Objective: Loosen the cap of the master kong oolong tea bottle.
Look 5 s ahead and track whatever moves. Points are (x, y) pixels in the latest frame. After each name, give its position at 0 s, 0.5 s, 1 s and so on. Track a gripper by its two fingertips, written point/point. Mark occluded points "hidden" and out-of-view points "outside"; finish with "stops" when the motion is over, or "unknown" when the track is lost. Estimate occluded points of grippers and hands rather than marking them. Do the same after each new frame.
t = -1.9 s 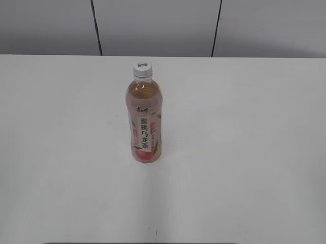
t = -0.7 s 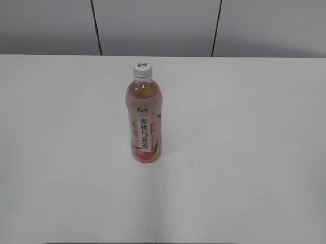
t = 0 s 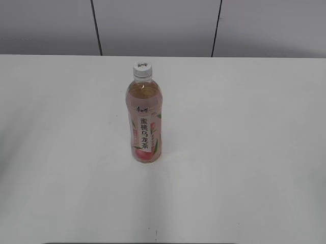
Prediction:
robot's left gripper: outside outside outside (54, 82)/(69, 88) (82, 108)/(103, 121) (107, 111)/(124, 128) (121, 96)/(137, 113) (129, 98)/(144, 116) (142, 82)/(159, 99) (145, 87)/(161, 106) (144, 92)/(158, 106)

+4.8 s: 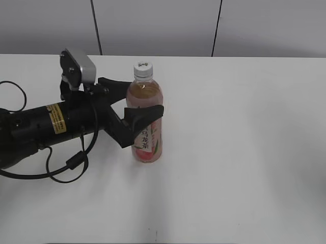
robot's right gripper: outside outside (304, 61)/outside (241, 52)/(256, 32) (185, 29)/(193, 15) (137, 30)/(147, 17) (130, 35)/(147, 28) (124, 52)/(145, 45) (123, 50)/(148, 46) (123, 49)/(155, 46) (126, 60)/(159, 58)

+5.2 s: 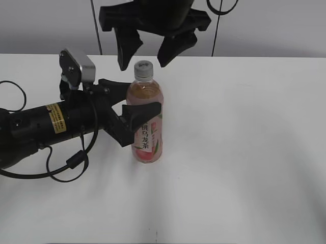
robot's right gripper: (126, 66)/(159, 63) (133, 71)/(160, 67) (135, 71)/(156, 68) (138, 71)/(153, 68) (139, 73)/(151, 66) (142, 74)/(149, 64) (144, 75)/(148, 63) (147, 75)/(146, 62) (148, 75)/(140, 62) (138, 77)/(127, 66) (140, 55)/(135, 42)

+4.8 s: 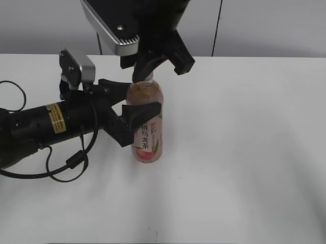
robot's right gripper: (138, 76)/(128, 64) (138, 44)/(146, 23) (125, 45)/(157, 39) (117, 73)/(149, 66) (124, 62)/(156, 55) (131, 73)/(159, 66) (133, 73)/(157, 67) (138, 72)/(153, 68) (139, 73)/(152, 67) (144, 75)/(149, 63) (147, 74)/(145, 62)

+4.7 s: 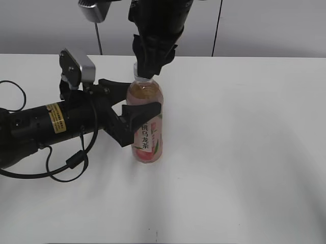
peach oolong tea bottle: (146, 117) (146, 117) (146, 117) (146, 117) (147, 120) (153, 127) stops
white bottle cap: (144, 69) (144, 69) (144, 69) (144, 69) (146, 71) (153, 79) (154, 81) stops
robot's left gripper: (144, 92)/(157, 106) (144, 92)/(157, 106) (144, 92)/(157, 106) (144, 92)/(157, 106) (145, 92)/(158, 107) (153, 101)/(164, 119) (155, 102)/(165, 121) stops
robot's right gripper: (146, 75)/(147, 62) (140, 76)/(135, 63) (146, 71)/(140, 59) (139, 61)/(148, 36) (124, 59)/(147, 47) (123, 59)/(150, 48) (134, 68)/(161, 56) (144, 91)/(166, 80) (149, 89)/(161, 81) (154, 91)/(157, 78) (159, 91)/(152, 77)

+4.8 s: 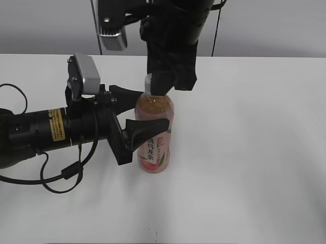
peach oolong tea bottle: (154, 129) (154, 129) (154, 129) (154, 128) (154, 128) (154, 128) (154, 128) (153, 127) (152, 125) (151, 124) (150, 123)
white bottle cap: (155, 82) (155, 82) (155, 82) (152, 80) (156, 69) (199, 50) (251, 60) (265, 118) (263, 127) (260, 136) (258, 143)
robot's left gripper: (155, 103)/(165, 121) (155, 103)/(165, 122) (155, 103)/(165, 122) (155, 102)/(165, 121) (154, 102)/(165, 120) (154, 101)/(165, 120) (154, 101)/(165, 119) (152, 99)/(163, 116) (149, 96)/(161, 112) stops
robot's right gripper: (158, 91)/(153, 77) (162, 90)/(150, 77) (162, 89)/(147, 78) (162, 84)/(145, 75) (164, 76)/(148, 65) (208, 56)/(201, 43) (263, 72)/(265, 63) (264, 126)/(268, 118) (260, 141)/(266, 133) (256, 145)/(273, 133) (297, 110)/(322, 97)

